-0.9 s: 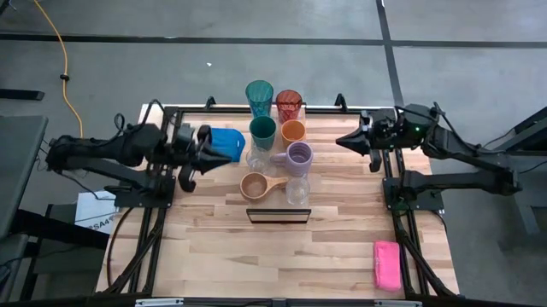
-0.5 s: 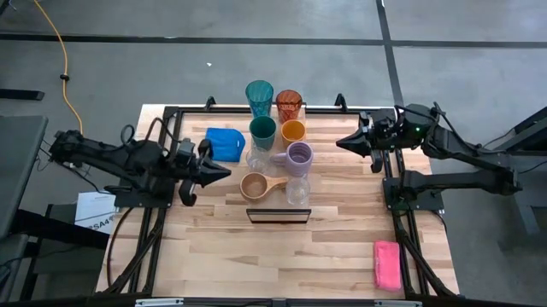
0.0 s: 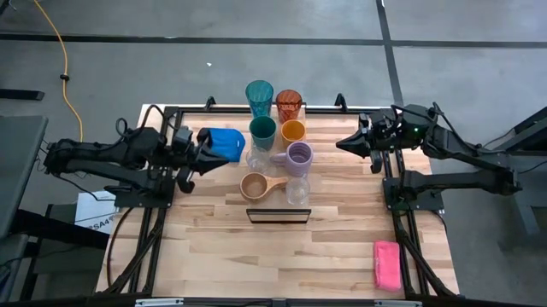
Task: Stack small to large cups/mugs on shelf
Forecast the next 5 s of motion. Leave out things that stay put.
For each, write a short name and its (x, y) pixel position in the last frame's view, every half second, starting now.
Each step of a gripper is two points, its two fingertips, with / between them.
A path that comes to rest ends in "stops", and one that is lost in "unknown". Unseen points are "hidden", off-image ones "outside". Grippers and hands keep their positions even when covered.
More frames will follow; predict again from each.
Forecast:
robot's left gripper: (229, 161)/(229, 161) (218, 158)/(218, 158) (203, 165)/(203, 165) (213, 179)/(213, 179) stops
robot's right gripper: (335, 145)/(335, 145) (335, 145)/(335, 145) (336, 145)/(336, 145) (336, 147)/(336, 147) (344, 149)/(344, 149) (344, 167)/(344, 167) (354, 166)/(354, 166) (342, 174)/(342, 174) stops

